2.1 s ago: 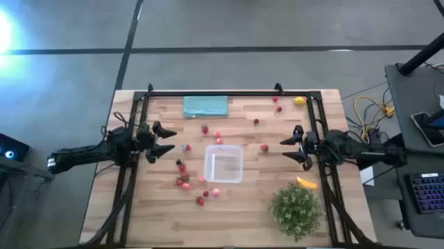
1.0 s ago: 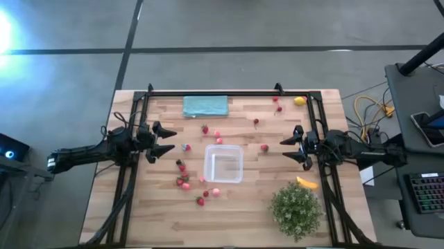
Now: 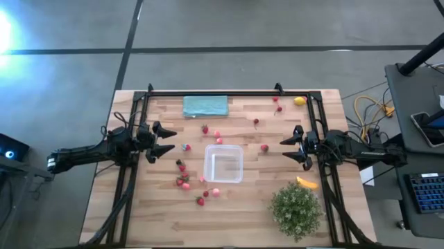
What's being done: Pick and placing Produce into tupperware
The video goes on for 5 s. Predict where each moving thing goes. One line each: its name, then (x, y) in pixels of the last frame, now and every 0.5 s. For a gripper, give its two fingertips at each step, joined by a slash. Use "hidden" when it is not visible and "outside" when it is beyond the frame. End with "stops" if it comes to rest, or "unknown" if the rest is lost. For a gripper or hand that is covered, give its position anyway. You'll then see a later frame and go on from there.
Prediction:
robot's right gripper: (282, 153)/(280, 144) (286, 149)/(283, 139) (294, 138)/(288, 134) (315, 118)/(306, 114) (315, 111)/(307, 108) (301, 130)/(293, 127) (286, 146)/(289, 141) (302, 163)/(307, 156) (315, 176)/(320, 168) (313, 181)/(316, 171) (309, 187)/(312, 178)

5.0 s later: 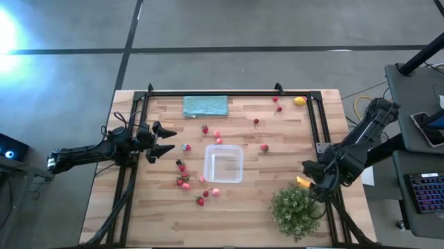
robot's right gripper: (309, 187)/(312, 178) (299, 168)/(305, 160) (286, 145)/(294, 146) (288, 150)/(295, 149) (288, 156)/(295, 154) (297, 182)/(303, 175) (311, 174)/(317, 165) (306, 183)/(313, 176) (298, 185)/(309, 190) (300, 180)/(311, 184) (299, 185)/(308, 182)

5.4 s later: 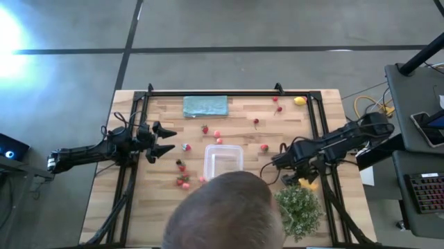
yellow toy banana: (307, 184) (305, 183) (305, 184) (306, 185) (306, 185) (306, 185) (306, 184) (307, 183) (307, 182) (298, 176) (283, 165)
robot's right gripper: (300, 188)/(309, 184) (294, 184)/(301, 178) (299, 189)/(306, 182) (300, 191)/(307, 184) (298, 185)/(304, 178) (297, 183)/(303, 175) (297, 182)/(302, 176) (297, 181)/(301, 178) (297, 180)/(299, 178) (288, 172)/(290, 171) (273, 159)/(275, 157)

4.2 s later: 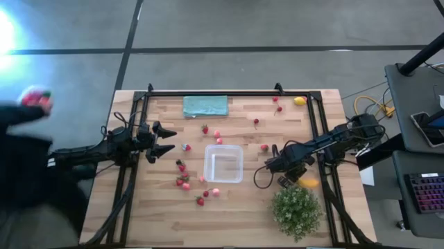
yellow toy banana: (307, 182) (292, 171) (277, 161) (264, 152) (262, 152) (259, 152) (260, 150) stops
robot's right gripper: (295, 178)/(297, 176) (283, 167)/(285, 165) (267, 153)/(269, 151) (257, 154)/(259, 152) (257, 154)/(259, 153) (253, 151)/(254, 149) (254, 149)/(256, 147) (259, 150)/(262, 143) (271, 158)/(271, 146) (266, 161)/(268, 147) (265, 162)/(267, 148)

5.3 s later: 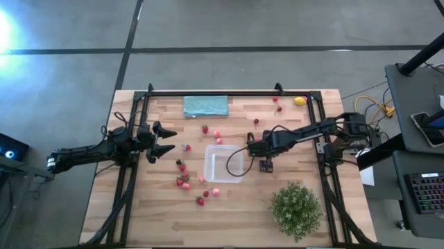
yellow toy banana: (262, 149) (262, 149) (261, 148) (259, 148) (253, 148) (247, 147) (241, 147) (242, 148) (243, 147) (245, 148) (253, 140)
robot's right gripper: (262, 160)/(264, 147) (260, 155)/(263, 144) (257, 155)/(260, 144) (258, 155)/(260, 147) (258, 151)/(260, 146) (249, 149)/(251, 142) (250, 144)/(251, 138) (250, 155)/(252, 143) (241, 154)/(244, 142) (242, 153)/(247, 140) (244, 147)/(249, 135)

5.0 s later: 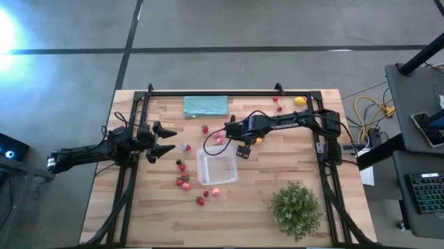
yellow toy banana: (253, 140) (253, 140) (253, 139) (253, 138) (253, 138) (253, 137) (253, 136) (246, 136) (237, 136) (225, 147) (212, 158)
robot's right gripper: (244, 147)/(249, 135) (252, 145)/(256, 132) (250, 145)/(254, 133) (249, 142)/(252, 134) (251, 139)/(253, 134) (250, 138)/(252, 133) (250, 139)/(251, 134) (243, 142)/(245, 137) (234, 140)/(236, 135) (222, 155)/(223, 149) (207, 166)/(210, 162)

